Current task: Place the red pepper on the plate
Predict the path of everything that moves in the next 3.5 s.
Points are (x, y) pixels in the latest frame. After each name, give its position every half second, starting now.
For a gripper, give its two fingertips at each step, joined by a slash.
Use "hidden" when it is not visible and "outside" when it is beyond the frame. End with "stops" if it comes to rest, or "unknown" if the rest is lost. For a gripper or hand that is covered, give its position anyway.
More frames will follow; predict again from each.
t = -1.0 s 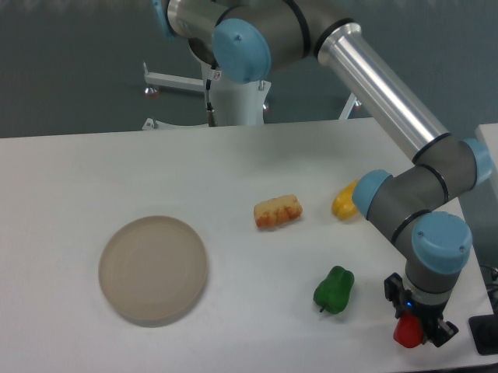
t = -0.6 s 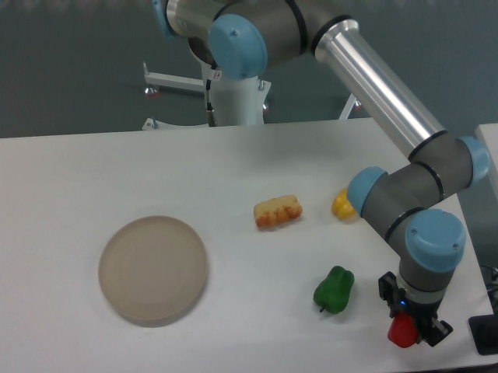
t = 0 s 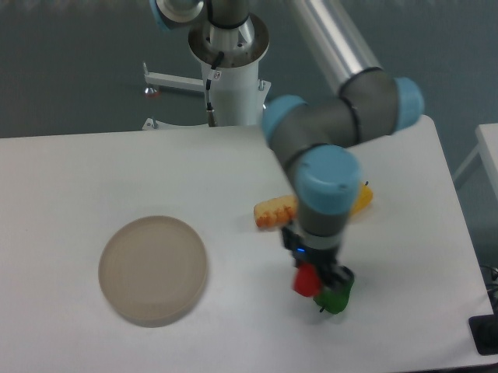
red pepper: (312, 277) (195, 250) (156, 246) (151, 251) stops
gripper: (326, 282)/(309, 266) (194, 253)/(179, 240) (160, 252)/(145, 239) (156, 258)/(141, 246) (157, 259)/(141, 246) (159, 261)/(140, 246) (164, 265)/(134, 240) (224, 264)/(188, 240)

